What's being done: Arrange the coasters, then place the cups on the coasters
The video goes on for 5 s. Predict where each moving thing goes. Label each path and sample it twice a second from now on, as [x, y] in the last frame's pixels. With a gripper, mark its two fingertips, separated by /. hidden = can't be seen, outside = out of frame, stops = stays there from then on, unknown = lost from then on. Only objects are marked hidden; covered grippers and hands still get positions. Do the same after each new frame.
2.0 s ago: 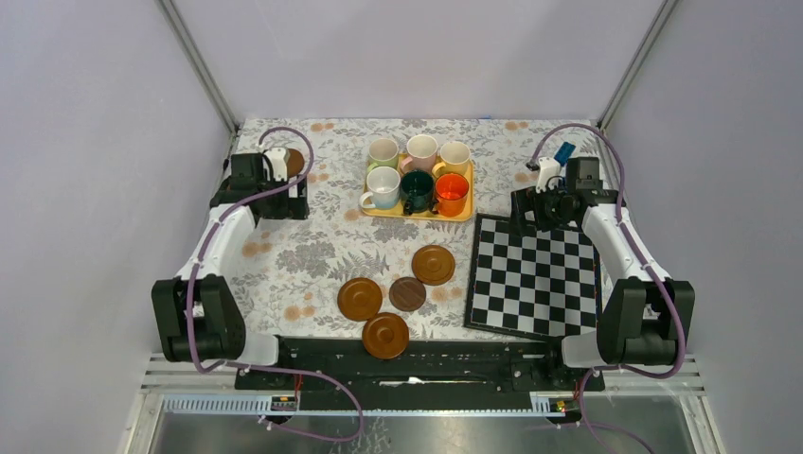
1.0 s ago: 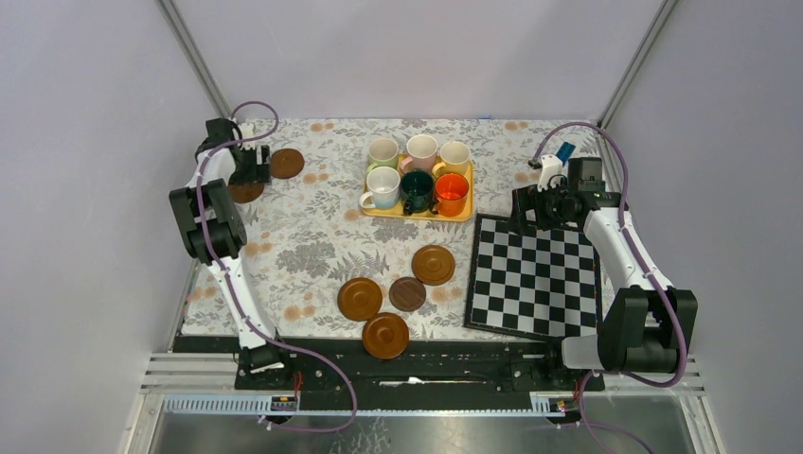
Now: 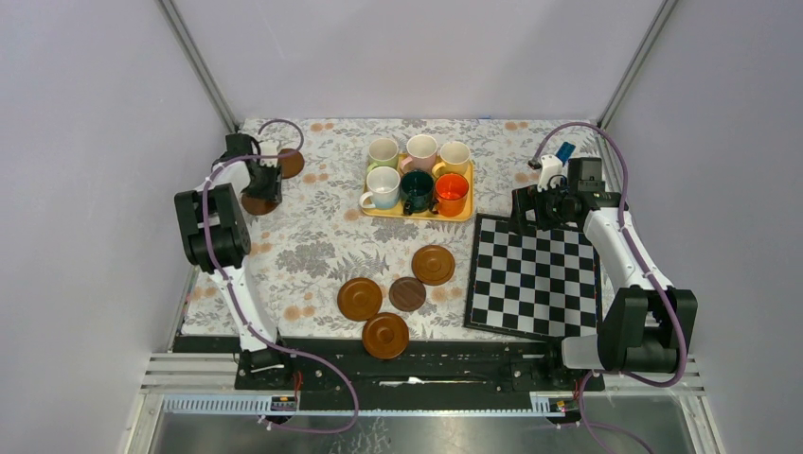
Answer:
brown wooden coaster: [286, 163] [286, 163] [285, 164] [284, 165] [291, 173] [302, 197] [305, 204] [309, 195] [313, 187] stops
robot's left gripper: [271, 199]/[280, 200] [266, 180]/[286, 182] [284, 165]/[303, 167] [286, 165]/[305, 168] [303, 173]/[314, 176] [311, 204]/[321, 208] [316, 208]/[325, 212] [320, 196]/[330, 200] [320, 186]/[336, 193] [282, 174]/[303, 179] [266, 208]/[286, 211]

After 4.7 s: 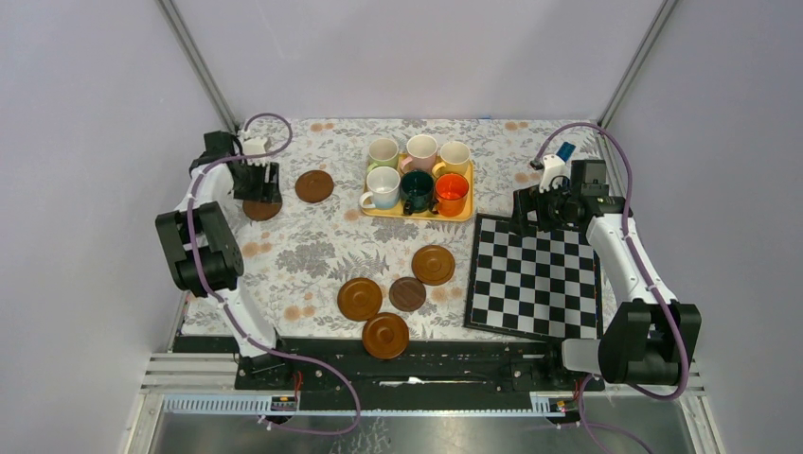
brown wooden coaster: [262, 204] [261, 206] [258, 203] [257, 195] [262, 189] stops
brown wooden coaster: [360, 299] [360, 299] [360, 299] [360, 299] [360, 299] [360, 299] [360, 299] [360, 299] [359, 299] [356, 296] [323, 274]
robot's left gripper: [262, 198]/[282, 200] [266, 210]/[285, 213] [265, 202]/[281, 205] [266, 192]/[278, 195] [274, 186]/[286, 188] [275, 185]/[296, 189] [268, 156]/[292, 162] [322, 253]/[338, 268] [347, 268]/[358, 289] [353, 280]/[361, 297] [309, 256]/[319, 263]

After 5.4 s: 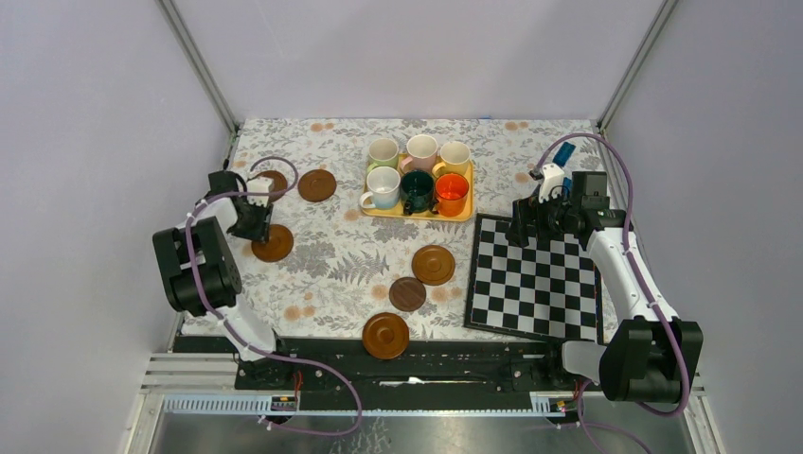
brown wooden coaster: [272, 242] [264, 232] [256, 231] stops
brown wooden coaster: [433, 265] [433, 265] [433, 265] [433, 265] [433, 265] hidden hidden hidden [350, 251] [327, 241] [310, 232]
robot's left gripper: [256, 237]/[267, 239] [246, 228]/[257, 230] [239, 226]/[251, 228] [255, 192]/[274, 199] [395, 239]/[403, 260] [437, 273]/[441, 296] [434, 270]/[437, 288] [414, 253]/[419, 263] [376, 257]/[381, 266] [323, 247]/[331, 253] [320, 236]/[328, 242]

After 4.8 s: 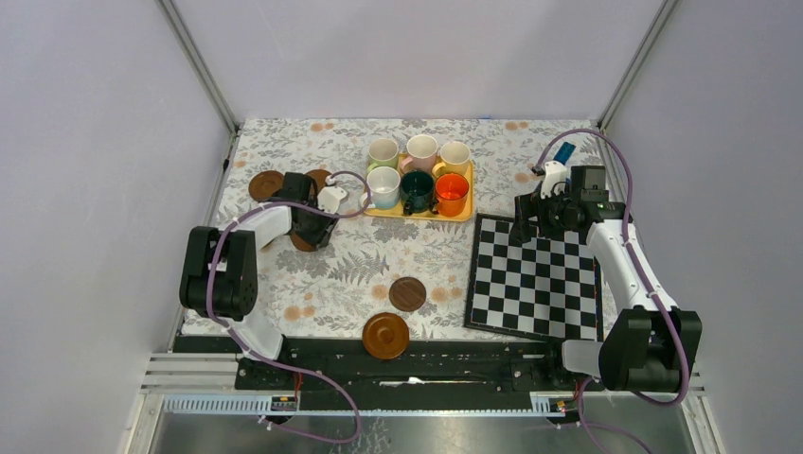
brown wooden coaster: [385, 335] [385, 335] [385, 335] [385, 335] [385, 335] [385, 336] [378, 322] [339, 301] [293, 288] [252, 285] [247, 279]
robot's left gripper: [319, 238]/[327, 244] [321, 234]/[329, 240] [322, 231]/[332, 239] [320, 212]/[334, 223] [364, 274]/[372, 295] [385, 306]/[387, 330] [379, 305]/[382, 323] [336, 278]/[343, 291] [267, 275]/[279, 282] [233, 281]/[246, 285] [228, 272]/[241, 276]

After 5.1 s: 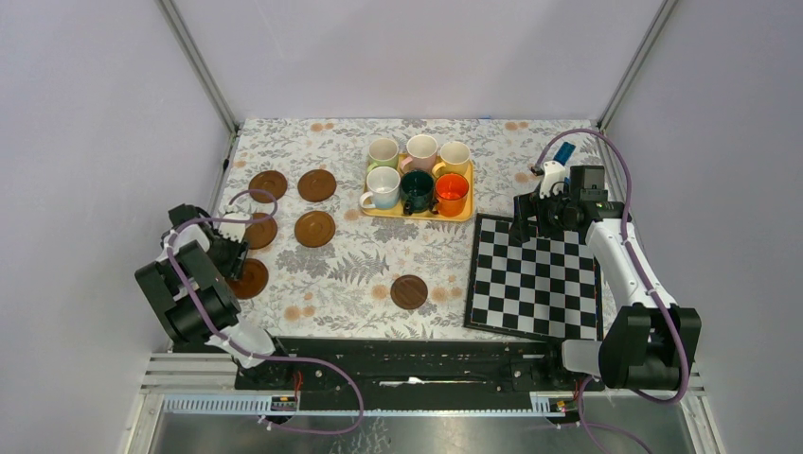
small dark wooden coaster: [409, 292] [409, 292] [409, 292] [409, 292] [409, 292] [401, 290] [363, 282] [324, 279] [311, 275] stops
robot's left gripper: [227, 272]/[241, 276] [218, 252]/[239, 260] [314, 225]/[332, 250] [393, 260]/[401, 286] [402, 265]/[407, 283] [392, 272]/[396, 285] [347, 272]/[352, 284] [305, 272]/[312, 282] [293, 268]/[300, 278] [288, 268]/[296, 277] [291, 228]/[307, 244]

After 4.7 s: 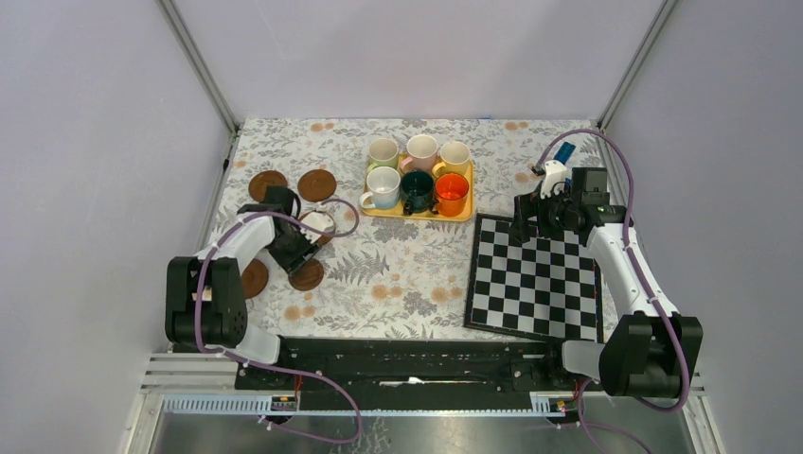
white and light blue cup: [381, 188] [381, 188] [381, 188] [381, 188] [381, 188] [374, 189] [333, 178] [277, 171] [256, 171] stops
robot's left gripper: [288, 262]/[297, 273] [299, 207]/[319, 225] [341, 198]/[360, 213] [364, 197]/[377, 207] [370, 200]/[377, 205] [368, 204]/[371, 207] [325, 187]/[329, 189] [266, 192]/[271, 192] [251, 192]/[256, 193] stops

